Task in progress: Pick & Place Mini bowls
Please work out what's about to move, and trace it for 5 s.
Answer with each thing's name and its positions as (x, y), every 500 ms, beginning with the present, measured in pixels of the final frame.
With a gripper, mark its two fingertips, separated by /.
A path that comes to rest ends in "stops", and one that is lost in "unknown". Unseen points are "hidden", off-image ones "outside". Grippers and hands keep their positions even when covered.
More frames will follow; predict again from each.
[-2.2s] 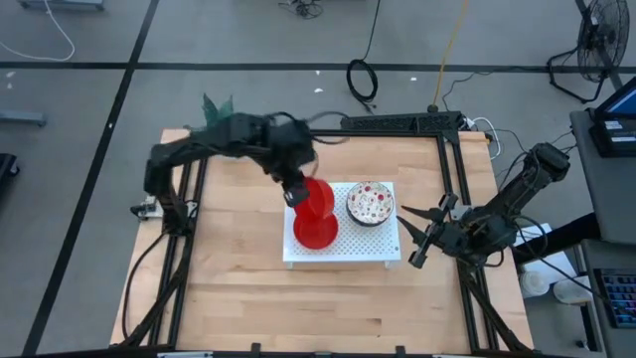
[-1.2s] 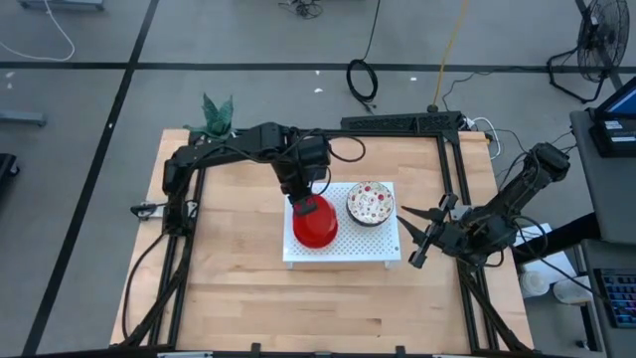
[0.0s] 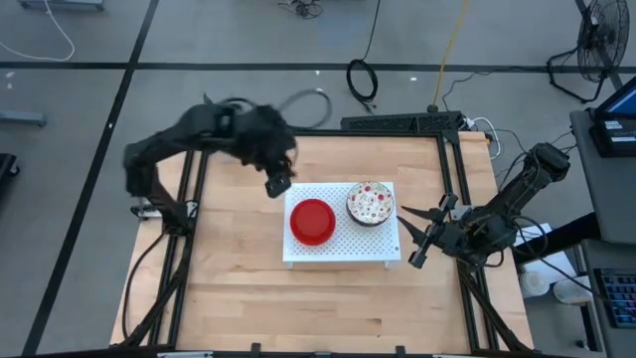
robot's left gripper: (292, 163)/(296, 175) (294, 162)/(298, 171) (316, 180)/(316, 180) (322, 190)/(322, 190) (327, 195)/(327, 195) (307, 210)/(308, 210) (312, 214)/(312, 215) (315, 206)/(315, 207) (319, 199)/(319, 199) (283, 198)/(283, 201) (248, 201)/(247, 206)

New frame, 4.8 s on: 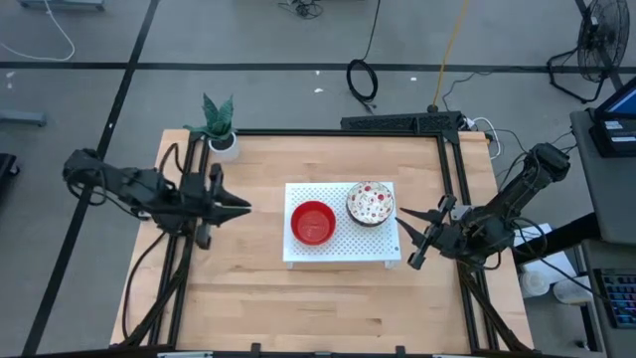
robot's left gripper: (253, 203)/(252, 208) (253, 208)/(252, 213) (249, 213)/(249, 218) (245, 218)/(245, 222) stops
robot's right gripper: (396, 216)/(400, 208) (384, 230)/(386, 222) (381, 216)/(381, 209) (407, 215)/(407, 208) (401, 222)/(401, 215) stops

